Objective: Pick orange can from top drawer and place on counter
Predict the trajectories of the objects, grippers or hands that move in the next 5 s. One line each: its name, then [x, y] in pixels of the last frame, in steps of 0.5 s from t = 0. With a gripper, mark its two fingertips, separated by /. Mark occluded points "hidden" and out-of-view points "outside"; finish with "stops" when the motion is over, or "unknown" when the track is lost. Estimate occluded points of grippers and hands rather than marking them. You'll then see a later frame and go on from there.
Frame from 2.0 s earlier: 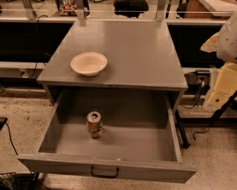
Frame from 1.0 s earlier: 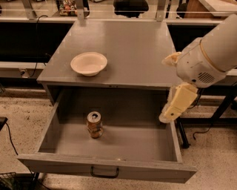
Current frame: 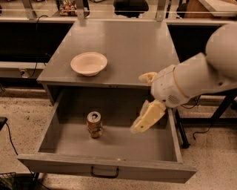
orange soda can: [95, 125] [95, 125] [95, 125] [95, 125] [95, 125] [95, 125] [95, 125] [93, 126] [93, 125] [102, 119] [114, 112]
robot gripper with yellow fingers: [132, 130]/[139, 78] [111, 138]/[123, 89] [104, 132]/[120, 85] [100, 139]/[114, 95] [95, 142]/[109, 100] [91, 142]/[106, 102] [86, 137]/[99, 105] [84, 129]/[92, 109] [83, 124]/[89, 109] [93, 119]/[99, 103] [105, 113]/[111, 96]

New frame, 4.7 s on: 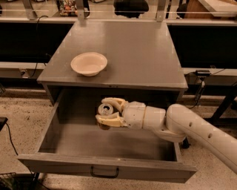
orange soda can: [105, 117] [119, 109] [133, 98] [137, 83] [138, 72] [135, 64] [127, 59] [127, 55] [128, 50] [130, 46] [131, 42]
robot gripper with yellow fingers: [96, 117]/[102, 101] [110, 109]/[115, 93] [126, 98]/[129, 81] [132, 83]/[133, 66] [134, 70]/[133, 54] [129, 59]/[130, 45] [117, 49]/[123, 40] [118, 44]/[125, 37] [120, 39]/[127, 33] [121, 36]/[128, 29] [123, 32]/[130, 25]

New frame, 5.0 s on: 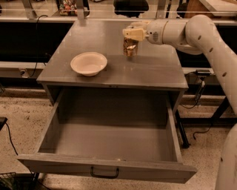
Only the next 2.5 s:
robot gripper with yellow fingers: [123, 32]/[130, 25] [123, 34]/[130, 27] [121, 37]/[133, 27] [120, 39]/[139, 24] [127, 40]/[144, 21] [132, 39]/[147, 19]

